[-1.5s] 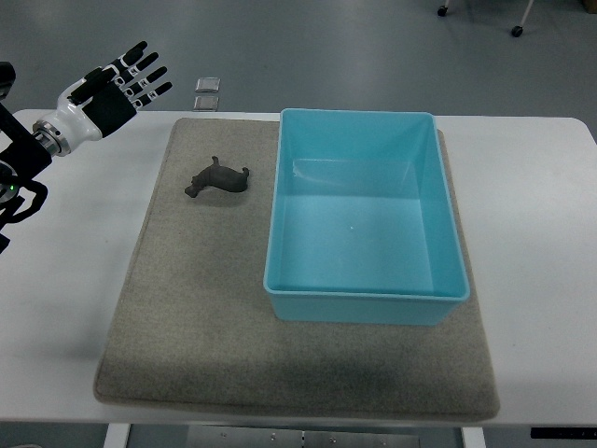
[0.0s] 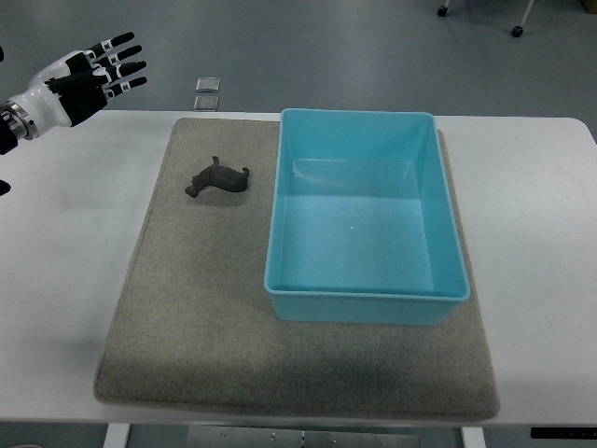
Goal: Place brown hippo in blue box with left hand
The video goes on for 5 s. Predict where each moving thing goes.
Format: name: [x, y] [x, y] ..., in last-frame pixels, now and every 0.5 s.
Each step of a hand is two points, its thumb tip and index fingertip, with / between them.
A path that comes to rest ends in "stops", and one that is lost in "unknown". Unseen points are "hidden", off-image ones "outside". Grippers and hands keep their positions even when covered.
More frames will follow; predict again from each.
brown toy hippo: [219, 178] [219, 178] [219, 178] [219, 178] [219, 178] [219, 178] [219, 178] [223, 181] [217, 153] [207, 117] [230, 95]
black and white robot hand: [107, 79]/[132, 35] [135, 112]/[161, 61] [163, 146]/[189, 88] [190, 178]/[217, 114] [203, 186]/[229, 136] [216, 194]/[240, 158] [218, 187]/[236, 169] [223, 188]/[239, 171] [217, 160]/[233, 142] [206, 124]/[223, 105] [228, 103]/[248, 84]

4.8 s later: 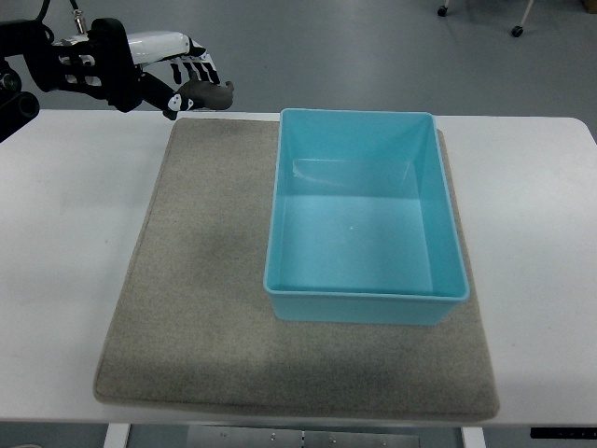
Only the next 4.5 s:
brown toy hippo: [201, 96] [269, 106] [331, 161] [352, 172] [360, 196] [356, 200] stops
black and white robot hand: [200, 104]/[217, 84] [265, 115]/[289, 96] [325, 170]/[351, 152] [340, 180]/[379, 139] [331, 157]/[365, 71] [263, 94]/[290, 20] [189, 73]/[222, 24] [153, 85]/[186, 49] [142, 87]/[174, 55] [127, 77]/[159, 43]

